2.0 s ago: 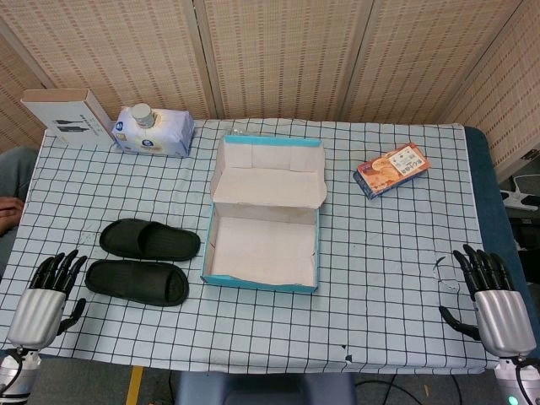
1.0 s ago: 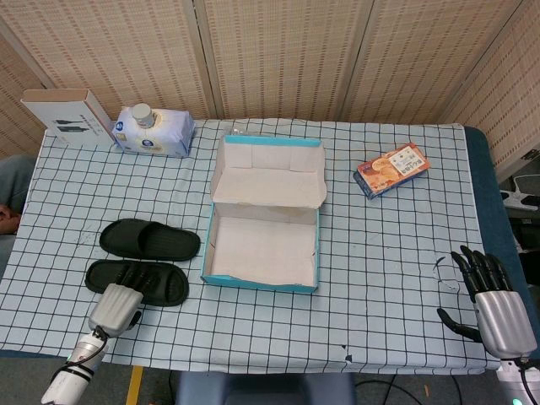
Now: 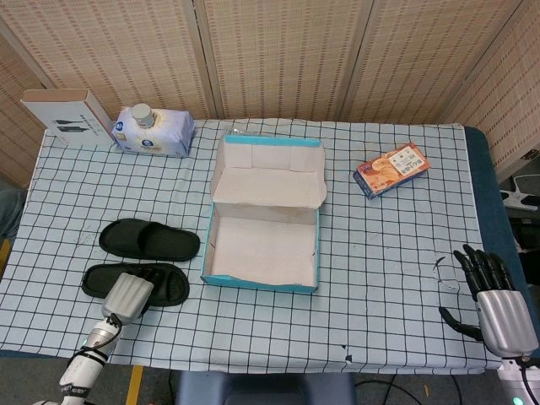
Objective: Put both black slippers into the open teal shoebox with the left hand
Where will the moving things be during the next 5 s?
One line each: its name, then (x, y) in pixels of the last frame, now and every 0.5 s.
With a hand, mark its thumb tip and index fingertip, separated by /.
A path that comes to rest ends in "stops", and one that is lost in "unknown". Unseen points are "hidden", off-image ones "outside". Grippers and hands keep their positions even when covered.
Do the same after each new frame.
black slipper: (136, 284) (127, 273) (131, 260) (201, 250) (257, 244) (265, 239) (256, 235) (251, 239) (255, 243) (258, 238) (258, 238)
teal shoebox: (264, 216) (264, 216) (264, 216) (264, 216) (264, 216) (263, 216) (257, 214) (252, 214) (258, 217) (262, 213) (262, 213)
left robot hand: (150, 302)/(165, 274) (140, 295)/(156, 263) (143, 285)/(159, 251) (210, 275)/(229, 244) (269, 268)/(287, 237) (280, 260)/(297, 230) (271, 256)/(286, 227) (266, 259)/(281, 230) (270, 263)/(285, 235) (270, 260)/(289, 222) (249, 255)/(272, 217)
right robot hand: (440, 308)/(454, 251) (437, 310)/(450, 252) (434, 311)/(445, 254) (427, 313)/(436, 256) (429, 311)/(439, 253) (427, 311)/(436, 253) stops

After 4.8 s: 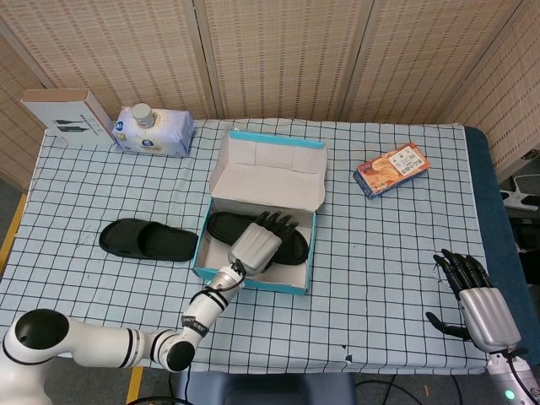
black slipper: (149, 240) (149, 240) (149, 240) (149, 240) (149, 240) (151, 240) (152, 240) (148, 231) (143, 214) (172, 226) (205, 241)
left robot hand: (273, 262)/(298, 224) (213, 246)/(232, 206) (173, 257)/(188, 211) (144, 263)/(154, 215) (134, 263)/(142, 218) (135, 264)/(145, 220) (138, 262)/(146, 222) (135, 254)/(141, 215) (132, 237)/(133, 200) (158, 248)/(164, 208) (187, 263)/(198, 220)
right robot hand: (427, 313)/(434, 256) (427, 316)/(435, 256) (408, 331)/(407, 268) (395, 340)/(387, 275) (388, 338)/(379, 274) (385, 335)/(375, 273) (387, 334)/(378, 272) (391, 334)/(383, 271) (387, 334)/(378, 272) stops

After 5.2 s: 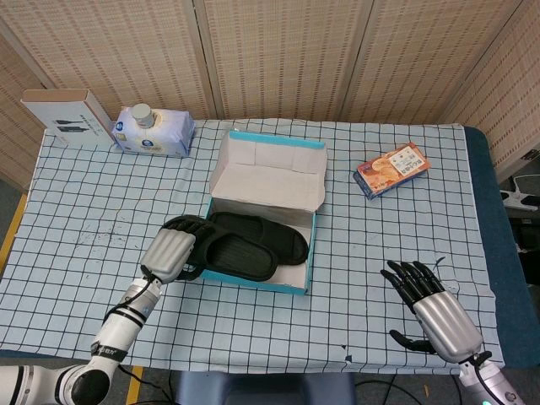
black slipper: (219, 249) (256, 267) (261, 261) (254, 263) (251, 267) (244, 266) (251, 269) stops
left robot hand: (199, 271)/(212, 226) (232, 284)/(246, 243) (238, 275)/(253, 237) (234, 275)/(247, 239) (232, 276)/(246, 244) (225, 274)/(240, 242) (231, 277)/(247, 245) (234, 274)/(254, 237) (235, 277)/(257, 234) (206, 305)/(229, 278) (207, 303)/(234, 267)
right robot hand: (391, 332)/(381, 271) (394, 328)/(385, 269) (399, 326)/(390, 266) (399, 324)/(391, 264) (399, 321)/(391, 262) (399, 321)/(391, 262) (400, 324)/(392, 264) (401, 325)/(394, 265) (403, 324)/(396, 264) (399, 327)/(390, 267) (396, 327)/(386, 268)

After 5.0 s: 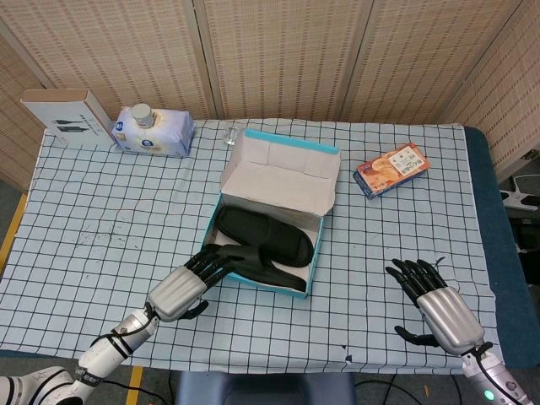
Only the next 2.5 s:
black slipper: (264, 235) (264, 235) (265, 235) (268, 230) stops
left robot hand: (207, 303)/(234, 267) (218, 302)/(242, 270) (223, 305)/(249, 273) (225, 307)/(252, 273) (219, 298)/(240, 264) (207, 289)/(221, 254)

